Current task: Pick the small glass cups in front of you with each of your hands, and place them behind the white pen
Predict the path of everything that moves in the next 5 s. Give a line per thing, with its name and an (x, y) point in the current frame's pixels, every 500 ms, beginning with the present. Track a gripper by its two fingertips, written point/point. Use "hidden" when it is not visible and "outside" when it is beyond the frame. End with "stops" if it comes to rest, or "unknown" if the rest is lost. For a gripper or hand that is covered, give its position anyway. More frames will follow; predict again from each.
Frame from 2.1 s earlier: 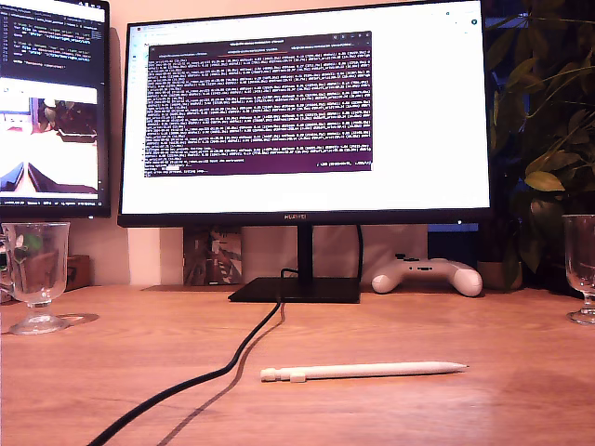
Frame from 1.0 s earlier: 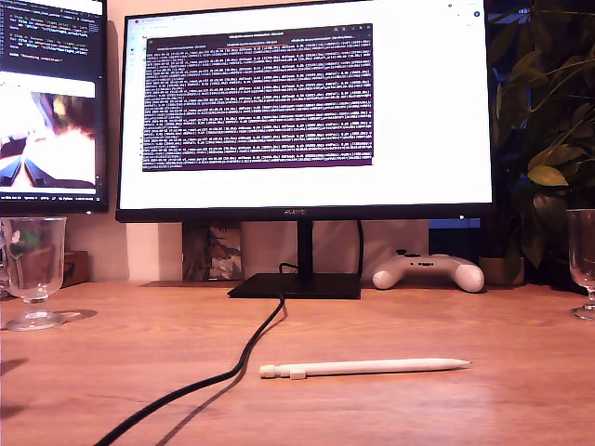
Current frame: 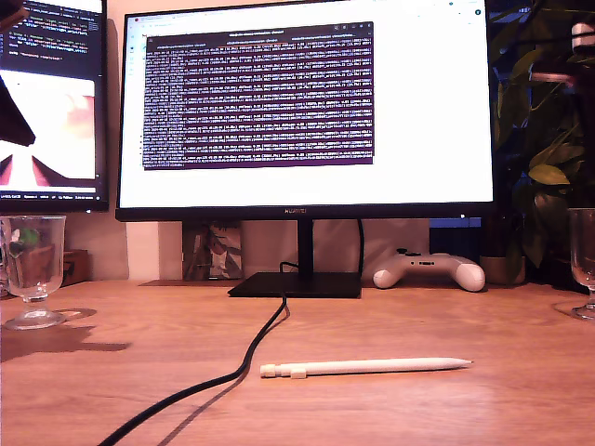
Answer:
clear glass cup with handle: (31, 272) (31, 272) (31, 272) (31, 272) (31, 272) (31, 272) (31, 272) (32, 271) (33, 270) (40, 257) (63, 220)
clear glass cup with handle: (588, 265) (586, 264) (584, 263) (582, 263) (580, 263) (578, 262) (577, 261) (576, 261) (577, 261) (565, 250) (531, 224)
left gripper: (33, 141)/(26, 144) (35, 137)/(28, 140) (37, 133)/(30, 137) (36, 122)/(27, 125) (20, 102)/(8, 105) (2, 167)/(0, 167) (1, 224)/(0, 220) (4, 254)/(0, 247) (4, 256)/(0, 248) (12, 234)/(9, 229) (39, 190)/(30, 187)
right gripper: outside outside outside (589, 243)/(593, 243) (588, 243)/(593, 243) (588, 243)/(593, 243) (586, 242)/(593, 241) (585, 242)/(593, 241) (587, 240)/(593, 239) (576, 225)/(584, 222) (544, 192)/(558, 189)

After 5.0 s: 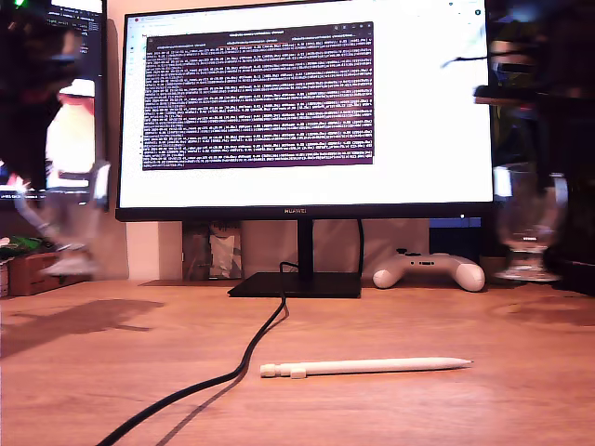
clear glass cup with handle: (63, 220) (132, 195) (215, 184) (259, 183) (265, 215) (283, 218) (298, 232) (303, 259) (303, 259) (304, 263) (302, 273)
clear glass cup with handle: (531, 224) (478, 228) (424, 230) (417, 236) (419, 248) (408, 260) (401, 272) (400, 276) (398, 281) stops
left gripper: (39, 190)/(30, 187) (104, 171)/(95, 167) (185, 160)/(175, 158) (226, 157)/(216, 154) (233, 186)/(221, 182) (250, 193)/(239, 189) (265, 205)/(254, 200) (272, 228)/(262, 222) (272, 227)/(262, 221) (274, 234)/(263, 228) (275, 246)/(261, 240)
right gripper: (544, 192)/(558, 189) (488, 196)/(502, 191) (436, 195)/(453, 191) (430, 200)/(446, 195) (430, 213)/(446, 206) (421, 225)/(439, 217) (413, 237)/(435, 229) (410, 239)/(435, 234) (415, 242)/(448, 244) (424, 211)/(463, 218) (428, 148)/(465, 159)

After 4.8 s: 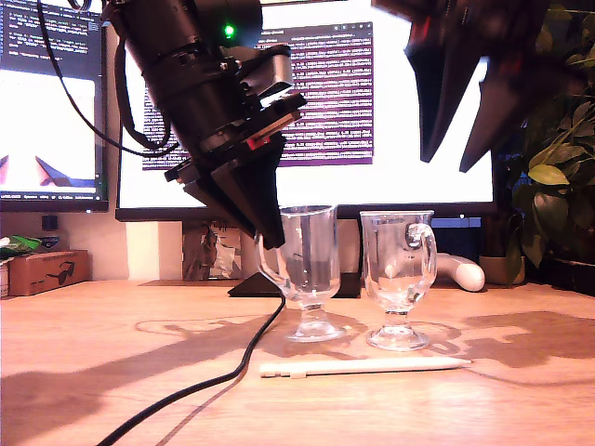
left gripper: (276, 245)/(262, 239) (274, 247)/(260, 241) (289, 249)/(271, 247) (263, 219)/(254, 215) (156, 197)/(149, 192) (68, 175)/(61, 171) outside outside outside outside outside
right gripper: (426, 161)/(463, 171) (430, 129)/(469, 142) (431, 129)/(470, 142) (441, 131)/(479, 144) (548, 147)/(572, 156) outside outside outside outside outside outside

